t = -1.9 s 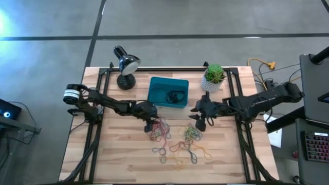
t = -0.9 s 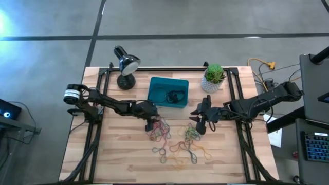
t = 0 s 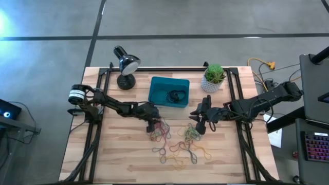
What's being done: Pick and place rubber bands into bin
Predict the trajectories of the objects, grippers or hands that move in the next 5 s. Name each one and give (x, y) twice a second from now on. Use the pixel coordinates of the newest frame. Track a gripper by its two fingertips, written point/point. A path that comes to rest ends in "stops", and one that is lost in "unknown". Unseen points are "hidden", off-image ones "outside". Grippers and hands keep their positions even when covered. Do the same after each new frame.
purple rubber band: (161, 125) (160, 124) (160, 118) (162, 106) (166, 95) (170, 95) (168, 98) stops
robot's left gripper: (161, 118)/(161, 121) (160, 120)/(160, 120) (163, 114)/(163, 114) (162, 97)/(162, 97) (167, 86)/(167, 86) (169, 87)/(169, 88) (168, 92)/(170, 96) (163, 103)/(164, 107) (160, 105)/(161, 109) stops
robot's right gripper: (189, 117)/(190, 114) (189, 116)/(190, 114) (189, 116)/(190, 114) (190, 116)/(190, 114) (189, 115)/(190, 114) (189, 114)/(190, 112) (189, 118)/(190, 117) (189, 127)/(190, 125) (188, 132)/(188, 130) (192, 144)/(192, 142) (189, 133)/(189, 132)

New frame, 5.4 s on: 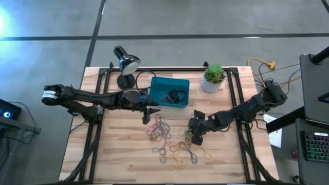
yellow rubber band: (184, 131) (184, 131) (184, 131) (186, 131) (188, 130) (191, 130) stops
robot's right gripper: (189, 131)/(189, 129) (188, 131)/(188, 129) (188, 130)/(188, 129) (188, 130)/(188, 130) (185, 128)/(185, 128) (198, 124)/(198, 124) (199, 129)/(199, 129) (197, 131)/(197, 130) stops

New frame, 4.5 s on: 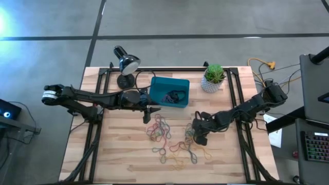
yellow rubber band: (192, 132) (192, 132) (192, 132) (190, 131) (187, 124) (185, 111) (182, 98) (180, 93) (179, 94) stops
green rubber band: (194, 133) (194, 133) (194, 133) (192, 132) (190, 131) (187, 130) (184, 128) stops
robot's right gripper: (196, 132)/(196, 130) (196, 131)/(196, 129) (196, 130)/(196, 129) (195, 129)/(195, 129) (189, 126)/(189, 126) (190, 111)/(190, 111) (189, 93)/(189, 93) (180, 87)/(180, 87) (178, 91)/(179, 89) (180, 114)/(180, 110) (183, 123)/(184, 119)

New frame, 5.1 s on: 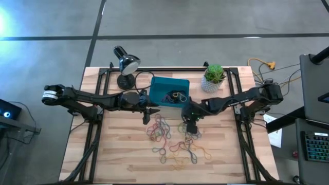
green rubber band: (183, 128) (183, 128) (183, 128) (183, 128) (183, 128) (183, 128) (183, 127) (183, 126) (183, 107) (175, 99) (169, 99)
robot's right gripper: (183, 123)/(184, 120) (183, 122)/(184, 119) (184, 122)/(184, 120) (183, 122)/(184, 120) (182, 124)/(182, 122) (182, 125)/(183, 123) (183, 123)/(183, 123) (179, 120)/(179, 120) (181, 100)/(181, 100) (178, 91)/(178, 91) (172, 93)/(173, 91)

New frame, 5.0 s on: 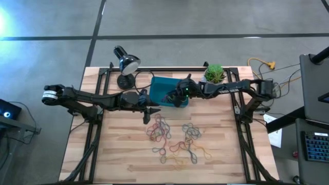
robot's left gripper: (160, 105)/(161, 109) (153, 116)/(153, 120) (146, 123)/(145, 126) (147, 122)/(147, 126) (149, 126)/(149, 130) (152, 125)/(152, 128) (153, 125)/(153, 127) (153, 126)/(153, 128) (153, 127)/(153, 127) (154, 119)/(154, 119) (152, 120)/(152, 120)
robot's right gripper: (172, 93)/(173, 91) (174, 107)/(174, 103) (181, 122)/(181, 119) (185, 128)/(185, 126) (185, 128)/(185, 126) stops

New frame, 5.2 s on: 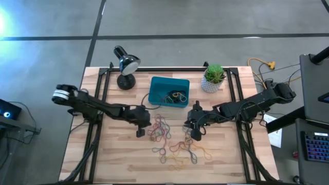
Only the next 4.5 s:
red rubber band: (154, 131) (154, 131) (154, 131) (154, 131) (155, 130) (155, 128) (155, 125) (155, 122) (152, 126) (149, 128)
robot's left gripper: (151, 125)/(151, 125) (153, 128)/(153, 128) (152, 125)/(153, 127) (153, 124)/(153, 128) (154, 124)/(154, 128) (154, 127)/(154, 127) (153, 118)/(153, 118) (153, 113)/(153, 113) (147, 127)/(147, 127) (142, 131)/(142, 132)

